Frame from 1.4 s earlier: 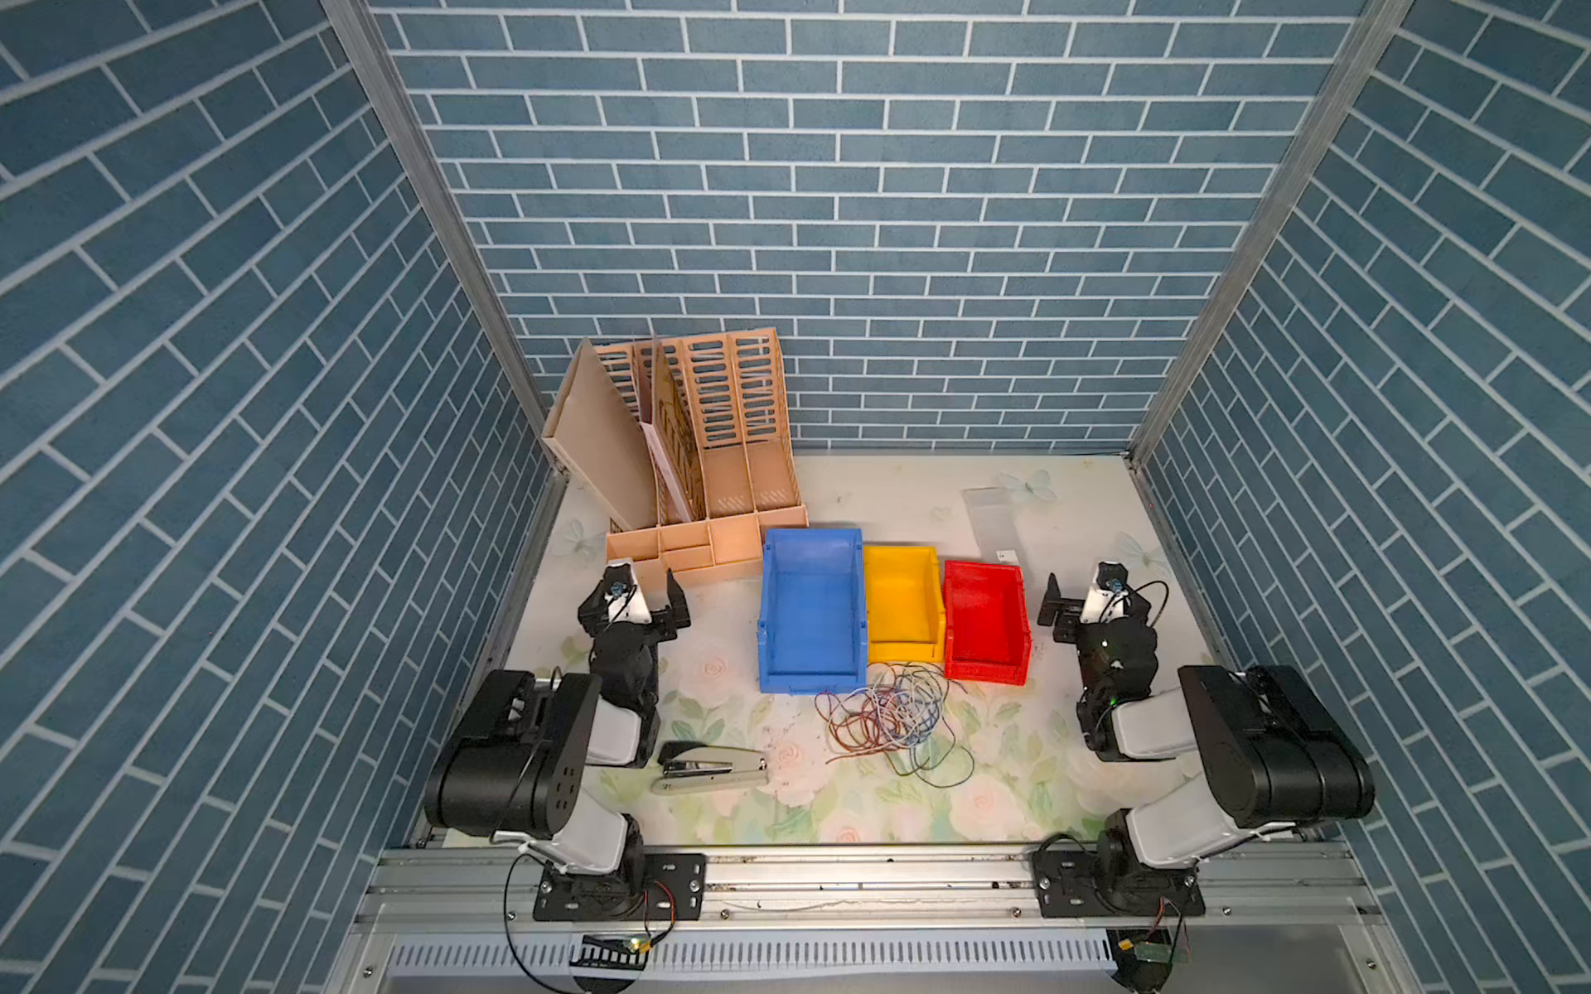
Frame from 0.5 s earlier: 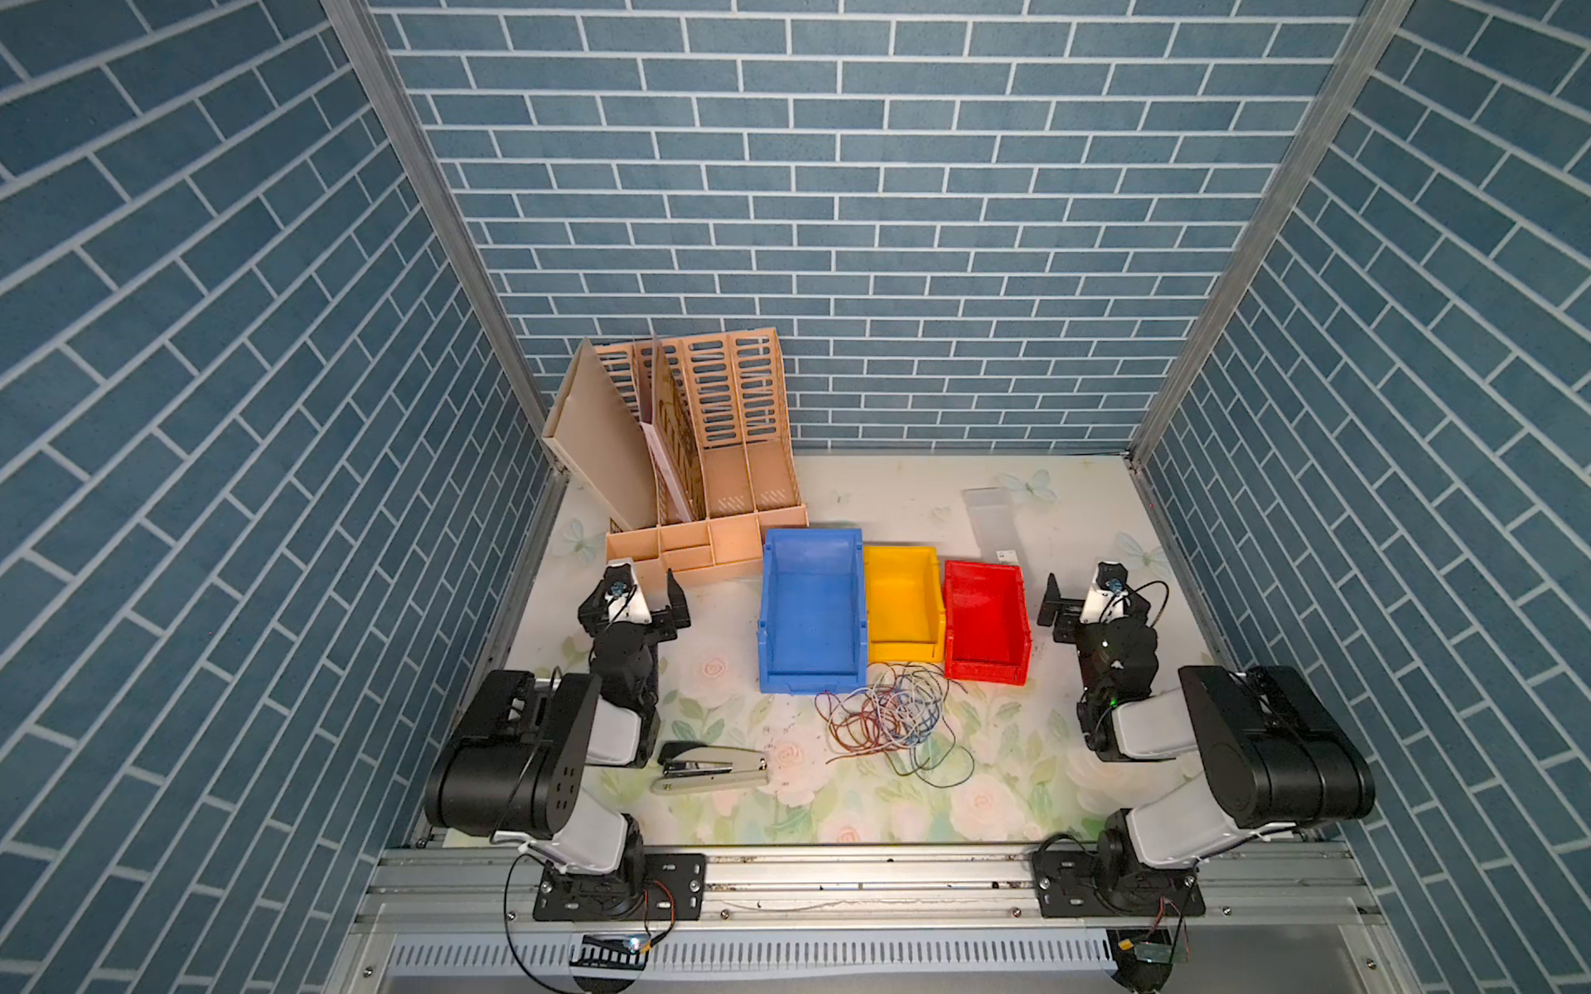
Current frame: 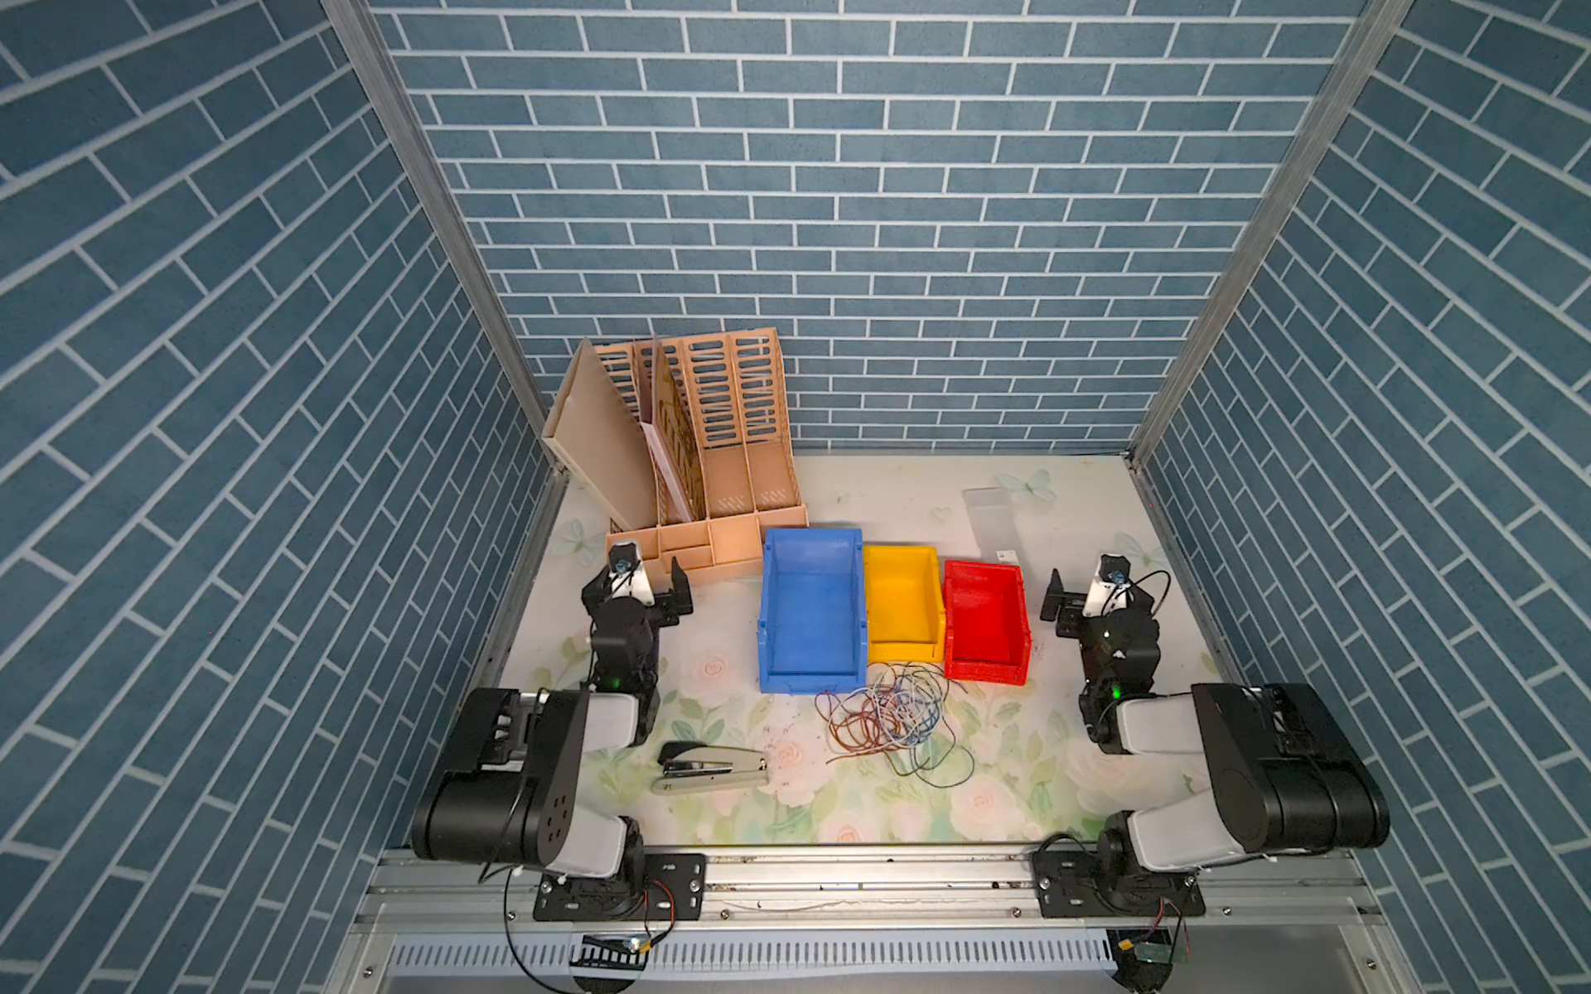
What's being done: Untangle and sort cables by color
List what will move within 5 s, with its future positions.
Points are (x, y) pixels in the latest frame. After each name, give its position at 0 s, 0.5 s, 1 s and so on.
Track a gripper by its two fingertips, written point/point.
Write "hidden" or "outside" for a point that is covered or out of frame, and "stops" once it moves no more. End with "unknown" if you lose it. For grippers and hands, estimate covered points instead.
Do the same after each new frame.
blue cable: (915, 708) (915, 708) (915, 708) (915, 708) (915, 708) (915, 708) (915, 708) (917, 706) (921, 690) (925, 671) (927, 649)
robot's left gripper: (610, 568)/(674, 561) (591, 531)/(655, 511) (666, 553)/(727, 536) (785, 610)/(844, 618) (827, 664)/(887, 680) (832, 664)/(892, 679) (830, 664)/(891, 678) (835, 654)/(895, 672) (851, 607)/(910, 639) (867, 588)/(926, 624) (853, 584)/(912, 622)
robot's right gripper: (1057, 572)/(1122, 578) (1072, 510)/(1138, 523) (1024, 503)/(1068, 517) (936, 606)/(971, 609) (954, 729)/(983, 735) (947, 739)/(971, 745) (943, 739)/(951, 741) (949, 697)/(949, 697) (958, 631)/(959, 631) (959, 596)/(960, 596) (953, 557)/(953, 557)

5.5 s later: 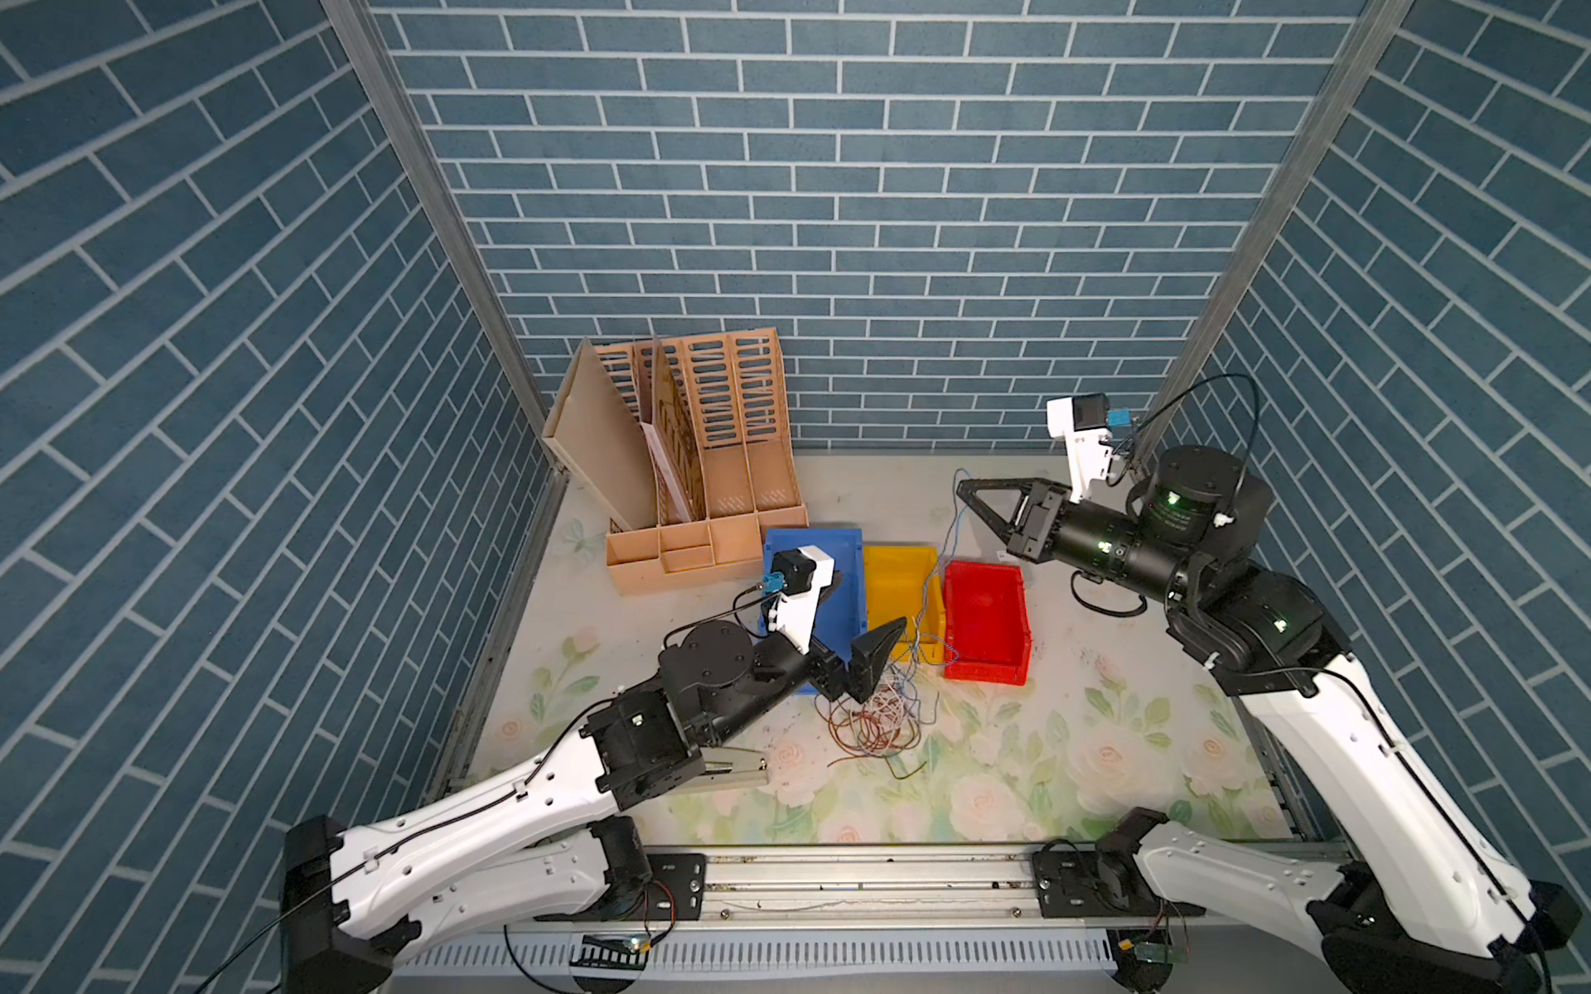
blue cable: (930, 601) (942, 562) (938, 564) (937, 550) (925, 501) (914, 507) (904, 529) (881, 541) (849, 572) (824, 600) (812, 618)
blue cable: (910, 693) (917, 663) (913, 678) (908, 711) (913, 728) stops
robot's left gripper: (843, 576)/(904, 622) (853, 559)/(917, 607) (904, 567)/(968, 617) (927, 580)/(932, 583) (923, 637)/(926, 639) (887, 613)/(919, 627) (790, 627)/(838, 639) (740, 623)/(808, 630) stops
robot's right gripper: (960, 487)/(960, 487) (984, 440)/(984, 440) (966, 468)/(966, 468) (974, 461)/(974, 461) (1000, 391)/(1001, 391) (999, 425)/(1000, 425) (972, 450)/(972, 450) (909, 479)/(909, 479) (864, 512)/(864, 512) (837, 549)/(837, 549) (814, 597)/(816, 596)

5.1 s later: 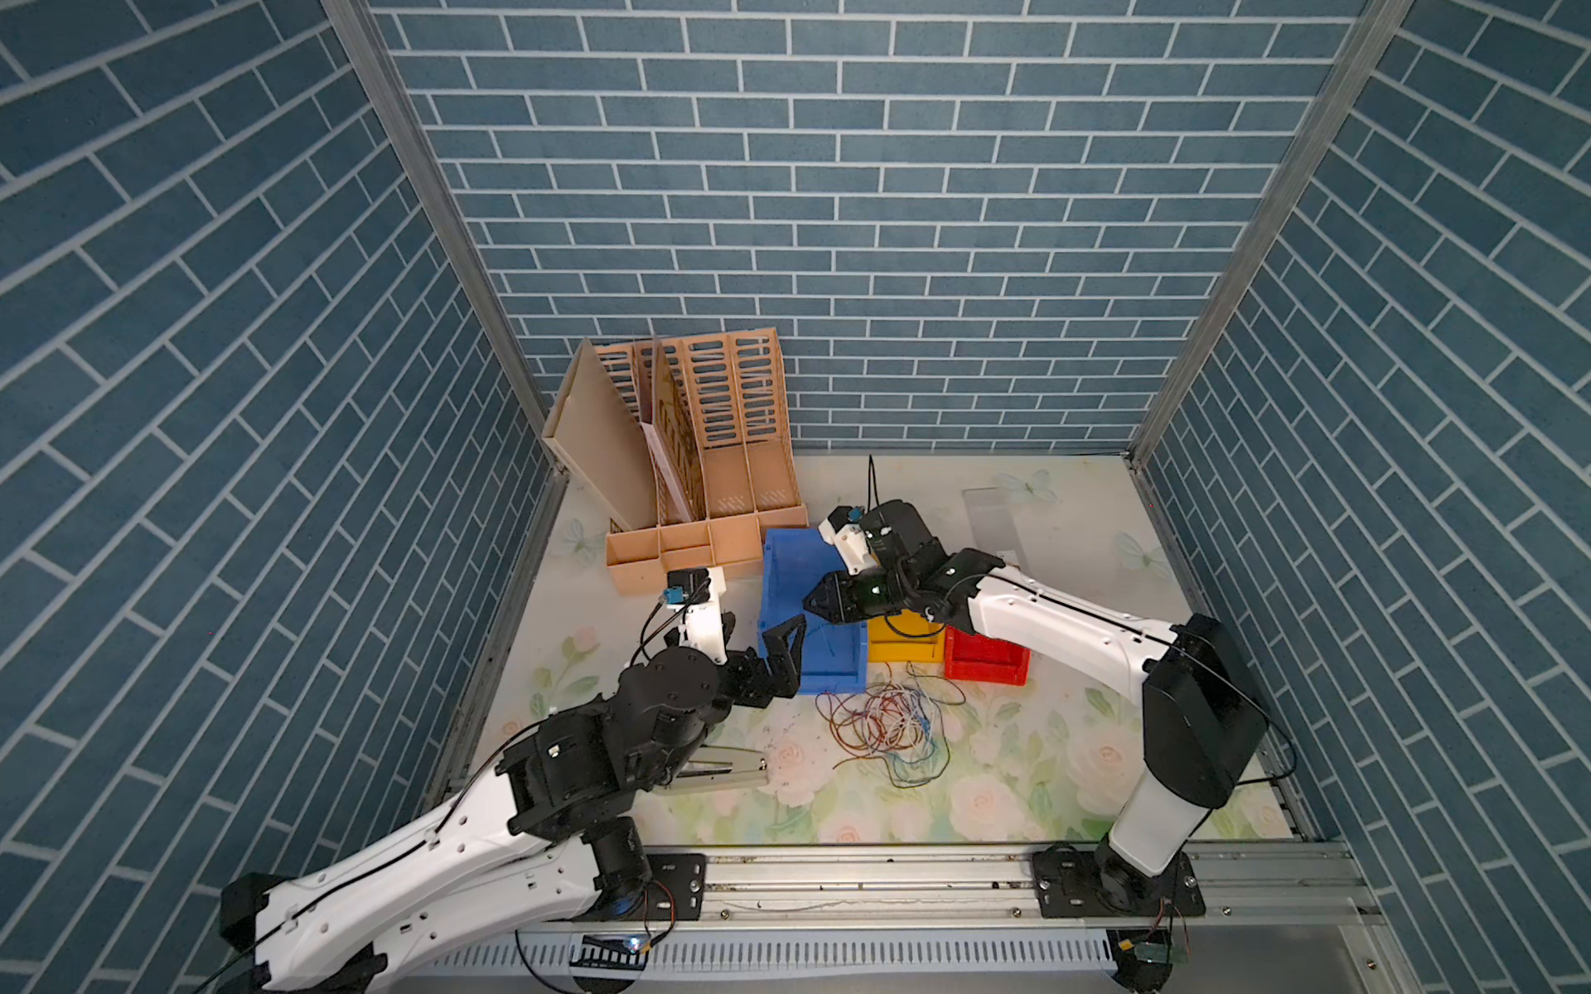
blue cable: (915, 731) (915, 731) (915, 731) (915, 731) (915, 731) (915, 731) (915, 730) (915, 728) (927, 708) (932, 689) (935, 686)
robot's left gripper: (736, 617)/(804, 621) (743, 617)/(812, 620) (799, 620)/(863, 625) (826, 657)/(884, 665) (818, 649)/(876, 657) (813, 648)/(871, 657) (808, 651)/(867, 660) (800, 650)/(859, 658) (814, 638)/(872, 655) (852, 609)/(909, 635) (910, 599)/(959, 619)
robot's right gripper: (805, 602)/(817, 600) (815, 605)/(852, 598) (899, 650)/(932, 645) (940, 718)/(961, 719) (946, 729)/(963, 730) (941, 721)/(958, 721) (935, 716)/(952, 716) (936, 710)/(936, 710) (953, 671)/(954, 671) (954, 635)/(954, 635) (954, 645)/(955, 645)

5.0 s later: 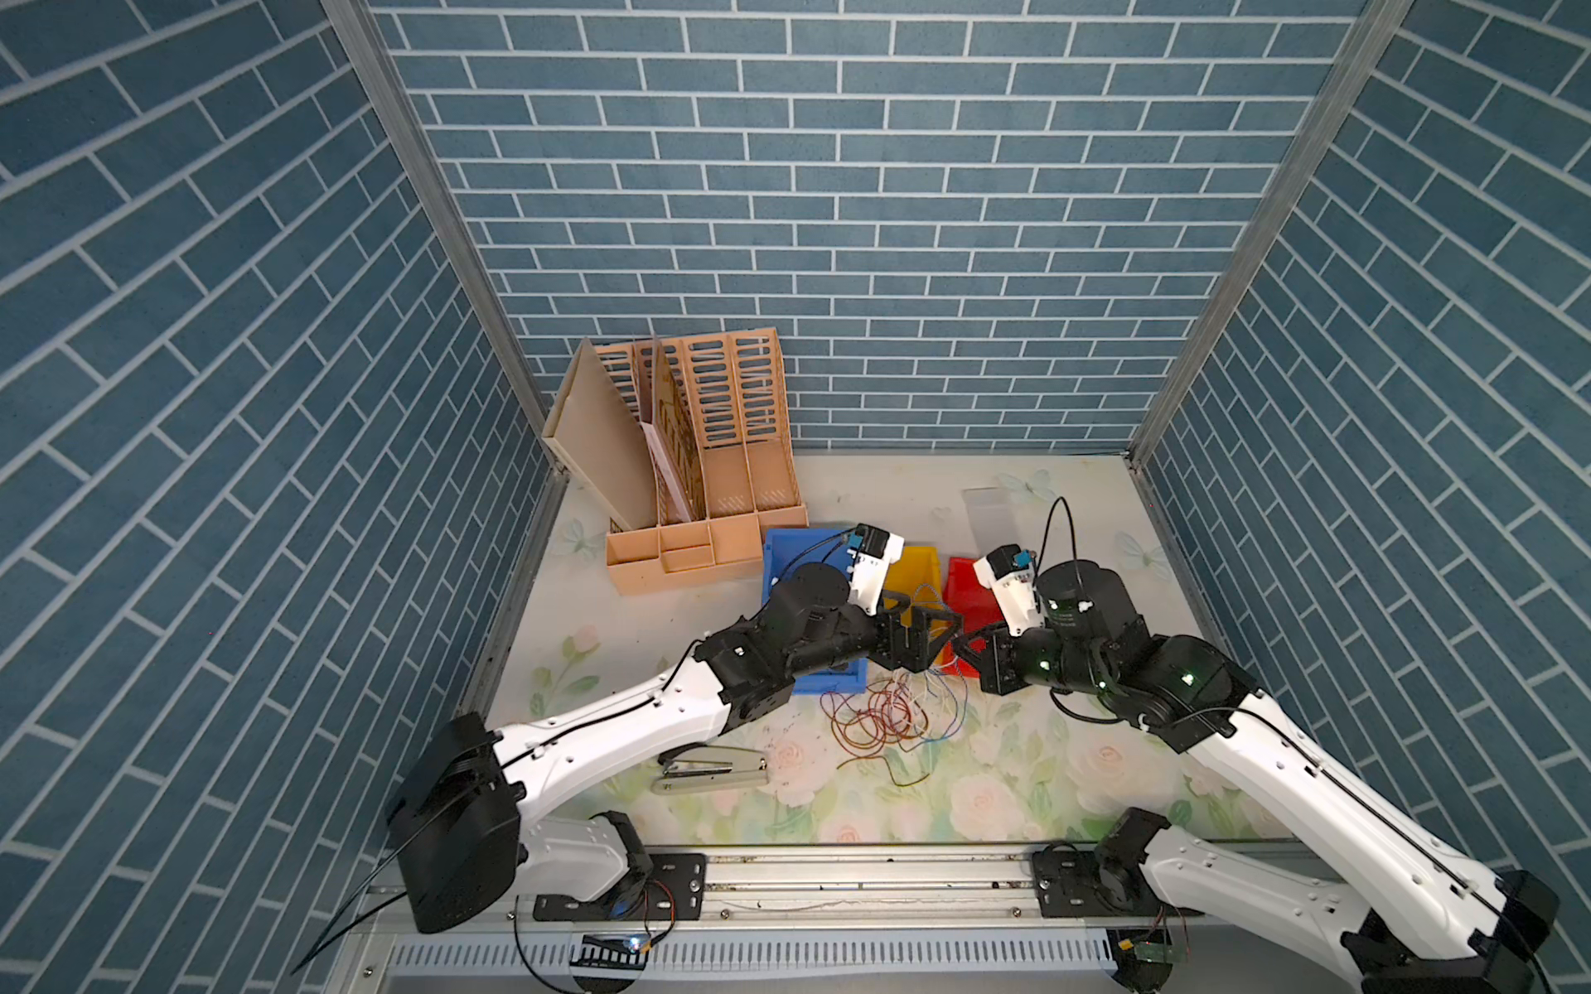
blue cable: (935, 686) (932, 683) (932, 676) (938, 651) (952, 607) (932, 578) (885, 569) (844, 567) (827, 595) (810, 624) (808, 631)
robot's left gripper: (910, 599)/(959, 619) (930, 603)/(965, 611) (950, 598)/(952, 598) (948, 587)/(950, 588) (958, 546)/(960, 546) (962, 536)/(964, 537) (875, 504)/(877, 504) (850, 529)/(852, 529) (828, 544)/(830, 544) (830, 575)/(832, 575) (810, 570)/(841, 571)
robot's right gripper: (954, 645)/(955, 645) (951, 648)/(951, 648) (946, 657)/(950, 655) (939, 651)/(975, 638) (928, 638)/(963, 625) (926, 665)/(956, 655) (947, 654)/(978, 640) (935, 632)/(967, 618) (923, 635)/(956, 622) stops

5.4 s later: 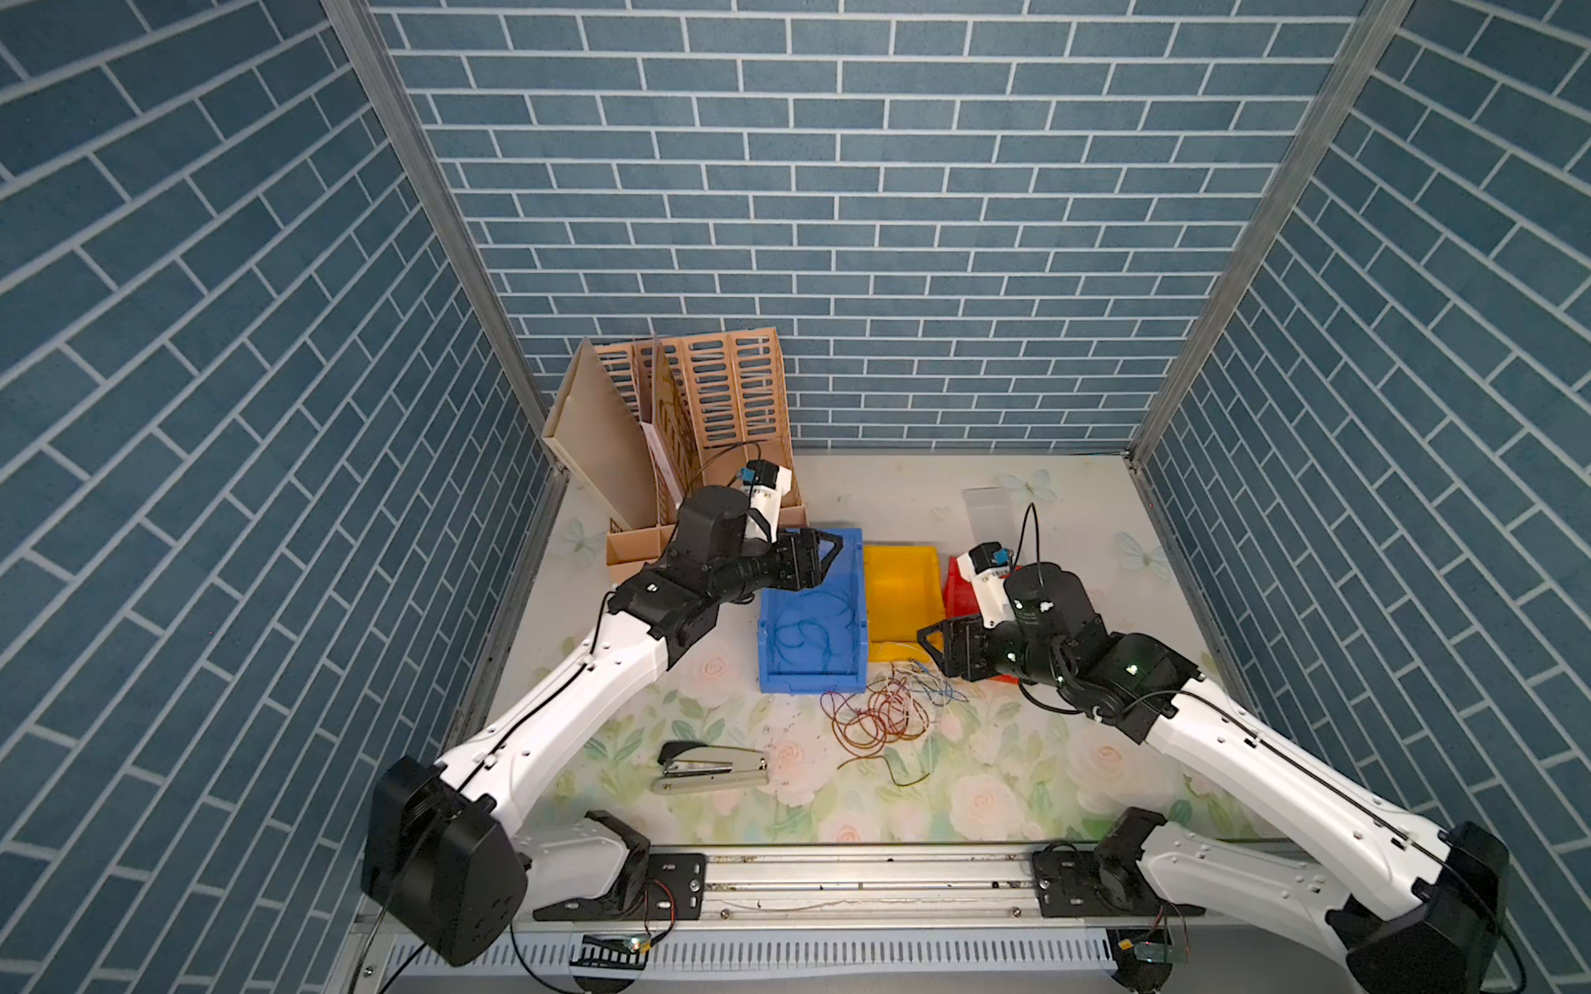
blue cable: (927, 683) (927, 683) (927, 683) (927, 683) (927, 683) (931, 682) (937, 681) (943, 679) (943, 666) (945, 648) (941, 606)
robot's left gripper: (804, 540)/(841, 543) (844, 606)/(882, 616) (852, 663)/(892, 676) (844, 654)/(886, 668) (841, 650)/(883, 665) (839, 653)/(881, 667) (837, 655)/(881, 670) (853, 642)/(896, 660) (870, 621)/(911, 642) (883, 562)/(924, 584) (899, 572)/(938, 599)
robot's right gripper: (919, 636)/(956, 629) (932, 656)/(966, 651) (939, 688)/(971, 678) (929, 691)/(955, 677) (922, 695)/(946, 680) (925, 704)/(947, 691) (946, 696)/(947, 696) (954, 662)/(955, 662) (956, 632)/(957, 632) (951, 617)/(952, 617) (954, 558)/(954, 558)

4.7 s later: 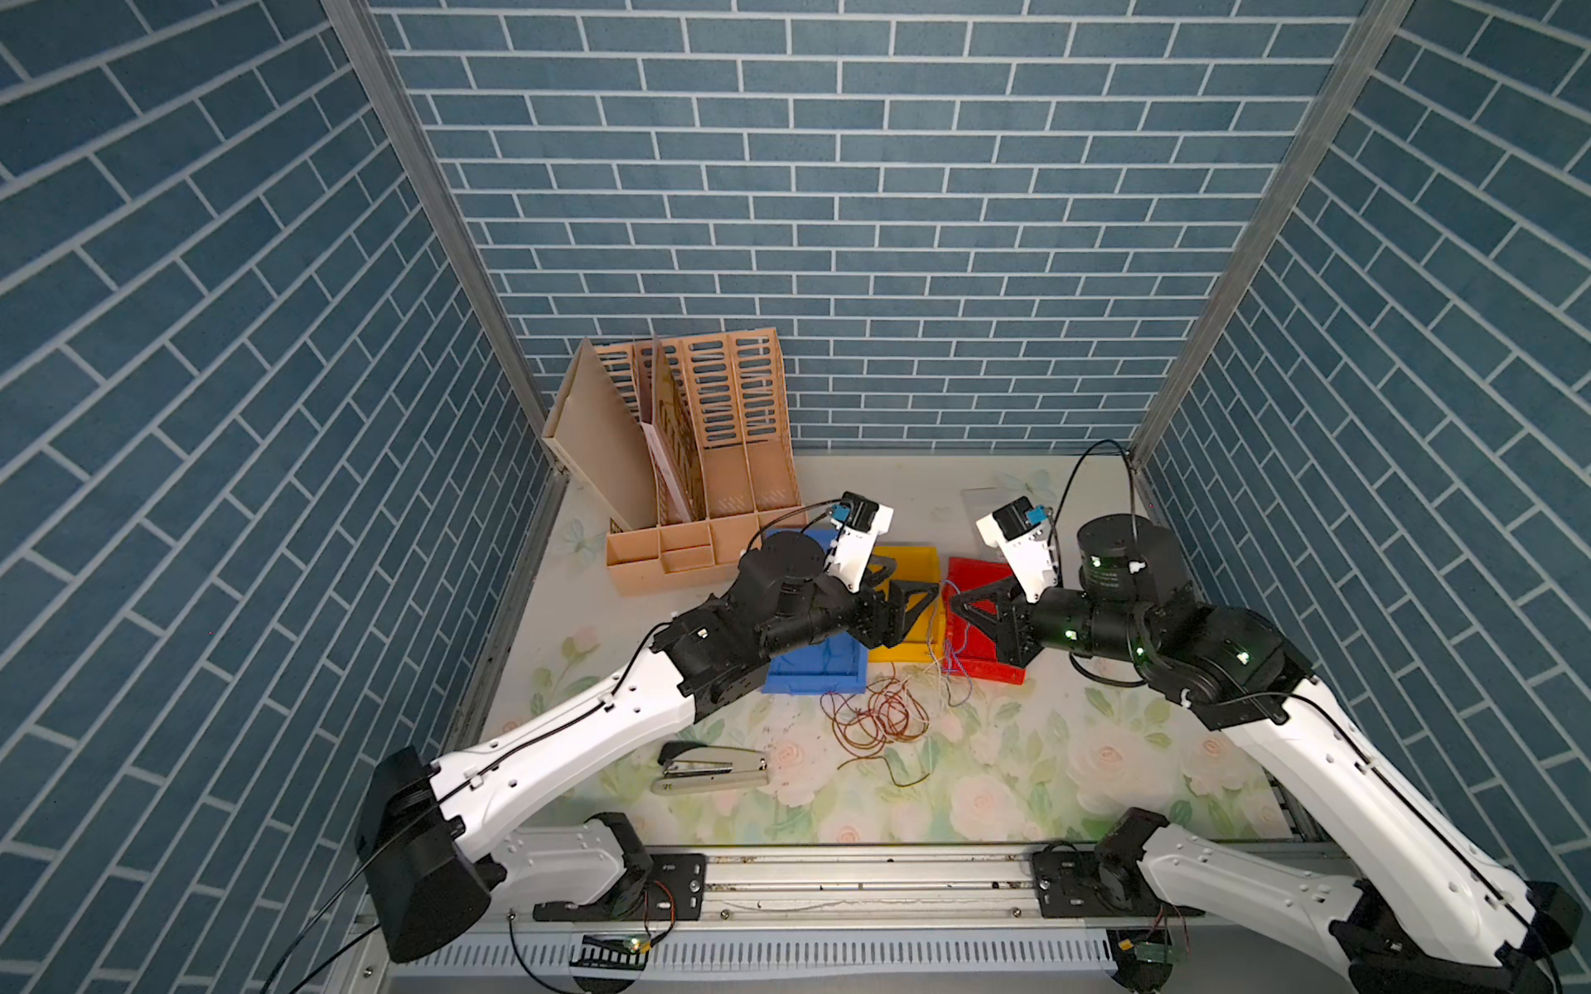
blue cable: (950, 639) (936, 589) (923, 540) (860, 547) (820, 564) (814, 606) (814, 629) stops
robot's left gripper: (896, 564)/(936, 588) (900, 571)/(938, 599) (867, 589)/(906, 616) (782, 615)/(829, 632) (745, 633)/(793, 642) (747, 639)/(795, 646) (754, 648)/(802, 654) (750, 647)/(798, 652) (753, 647)/(802, 651) (791, 645)/(841, 652) (837, 654)/(885, 670)
robot's right gripper: (952, 602)/(953, 602) (952, 542)/(953, 542) (934, 496)/(935, 496) (871, 500)/(872, 500) (826, 508)/(826, 508) (824, 560)/(825, 560) (814, 594)/(814, 593) (802, 605)/(807, 603) (799, 600)/(818, 592) (865, 598)/(888, 588) (935, 665)/(959, 662)

